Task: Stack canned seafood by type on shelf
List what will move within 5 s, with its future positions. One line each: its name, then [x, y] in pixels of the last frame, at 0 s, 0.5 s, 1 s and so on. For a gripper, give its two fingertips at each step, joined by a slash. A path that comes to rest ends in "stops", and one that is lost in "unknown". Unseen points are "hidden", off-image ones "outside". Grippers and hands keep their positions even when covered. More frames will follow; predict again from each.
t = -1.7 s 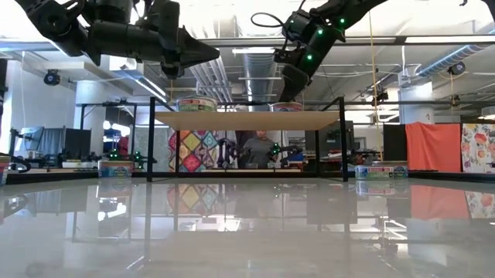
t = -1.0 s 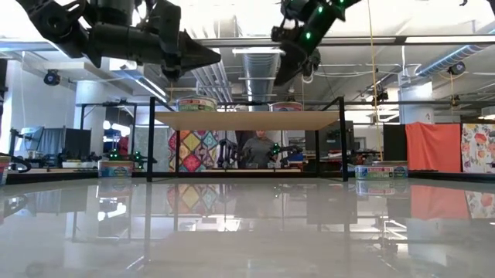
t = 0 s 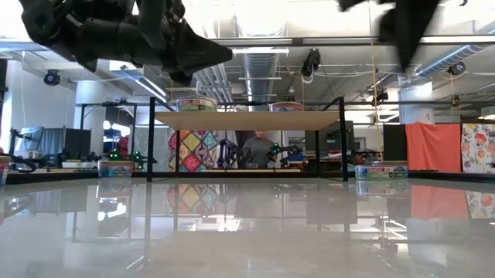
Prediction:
blue and pink salmon can: hidden hidden hidden hidden hidden hidden [392, 177] [364, 177] [356, 177] [337, 177] [310, 176]
robot's left gripper: [232, 54]/[232, 54] [194, 73]/[194, 73] [78, 28]/[77, 28] [15, 2]/[14, 1] [105, 41]/[105, 40] [173, 72]/[173, 72] [214, 100]/[214, 100] [223, 114]/[223, 114] [219, 129]/[220, 129] [220, 129]/[220, 130] [224, 128]/[224, 128]
robot's right gripper: [411, 59]/[403, 74] outside outside outside [484, 150]/[483, 150] [389, 115]/[389, 115] outside [319, 158]/[318, 158] [421, 141]/[420, 141] [375, 162]/[374, 163] [332, 125]/[331, 125]

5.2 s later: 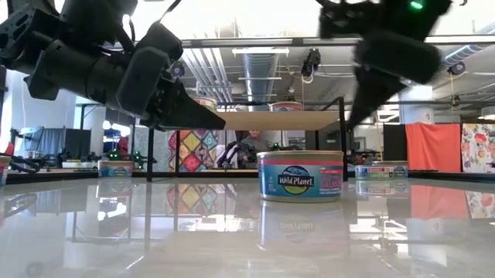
blue and pink salmon can: [301, 176] [301, 176] [301, 176] [301, 176] [300, 175] [299, 175] [281, 155] [289, 99] [289, 70] [288, 89] [290, 96]
robot's left gripper: [225, 126]/[225, 126] [230, 113]/[230, 113] [224, 107]/[224, 106] [218, 111]/[218, 111] [257, 169]/[257, 169] [265, 180]/[265, 180] [263, 184]/[263, 185] [248, 144]/[248, 144] [255, 63]/[255, 63] [262, 61]/[262, 61] [289, 75]/[289, 75]
robot's right gripper: [350, 128]/[350, 128] [358, 139]/[357, 136] [359, 184]/[361, 176] [331, 207]/[327, 189] [293, 189]/[302, 178] [286, 187]/[297, 177] [265, 166]/[283, 166] [284, 97]/[291, 107] [273, 73]/[290, 77] [273, 93]/[293, 94] [274, 104]/[295, 104]

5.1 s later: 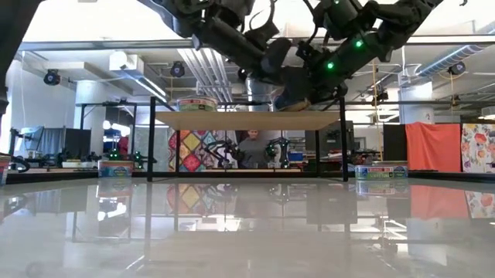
blue and pink salmon can: [291, 98] [292, 100] [288, 99] [288, 98] [288, 97] [285, 91] [281, 93] [279, 96] [282, 96] stops
robot's left gripper: [291, 84]/[291, 84] [291, 81]/[291, 81] [283, 99]/[283, 99] [278, 103]/[279, 103] [276, 107]/[276, 107] [280, 82]/[280, 82] [285, 72]/[285, 72] [266, 69]/[266, 69] [281, 74]/[281, 74] [279, 62]/[279, 62] [286, 76]/[286, 76]
robot's right gripper: [278, 109]/[298, 107] [278, 110]/[296, 109] [276, 107]/[293, 107] [280, 99]/[296, 99] [287, 107]/[302, 104] [283, 99]/[297, 95] [276, 106]/[290, 102] stops

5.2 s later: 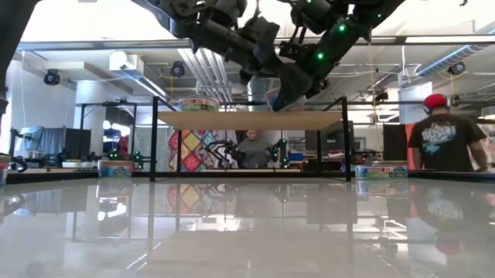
robot's left gripper: [291, 75]/[291, 75] [288, 88]/[288, 88] [289, 86]/[289, 86] [293, 69]/[293, 69] [296, 82]/[296, 82] [291, 90]/[291, 90] [286, 99]/[286, 99] stops
robot's right gripper: [274, 110]/[287, 107] [273, 110]/[286, 107] [276, 111]/[288, 107] [274, 110]/[286, 106] [270, 107]/[281, 105] [267, 103]/[278, 102] [271, 107]/[281, 106] [272, 107]/[280, 104] [272, 110]/[281, 105] stops

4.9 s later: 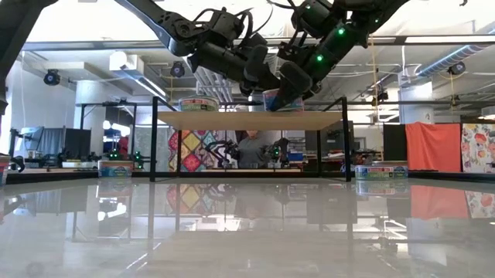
robot's left gripper: [285, 97]/[285, 97] [282, 101]/[282, 100] [280, 102]/[280, 102] [277, 105]/[277, 105] [276, 106]/[276, 106] [274, 109]/[274, 109] [276, 105]/[276, 105] [276, 80]/[276, 80] [245, 41]/[245, 41] [232, 54]/[232, 54] [234, 53]/[234, 53]
robot's right gripper: [271, 110]/[281, 108] [275, 113]/[285, 112] [272, 110]/[285, 112] [264, 110]/[279, 114] [267, 111]/[282, 115] [274, 124]/[287, 123] [294, 117]/[302, 115] [288, 65]/[299, 68] [277, 85]/[283, 86] [289, 97]/[292, 96] [292, 98]/[294, 97]

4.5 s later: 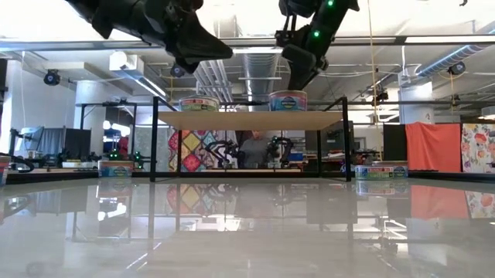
blue and pink salmon can: [390, 169] [390, 169] [390, 169] [390, 169] [390, 169] [390, 169] [390, 169] [390, 169] [391, 169] [392, 170] [405, 170]
robot's left gripper: [232, 54]/[232, 54] [234, 53]/[234, 53] [234, 54]/[234, 54] [233, 51]/[233, 51] [234, 51]/[234, 50] [234, 51]/[234, 51] [234, 49]/[234, 49] [233, 52]/[233, 52] [232, 50]/[232, 50] [231, 46]/[231, 46] [228, 41]/[228, 41]
robot's right gripper: [289, 97]/[292, 96] [292, 98]/[294, 97] [291, 98]/[293, 96] [294, 99]/[296, 98] [293, 98]/[295, 97] [296, 74]/[299, 74] [371, 58]/[373, 58] [414, 108]/[418, 107] [389, 125]/[393, 126] [385, 153]/[388, 154] [414, 163]/[416, 163]

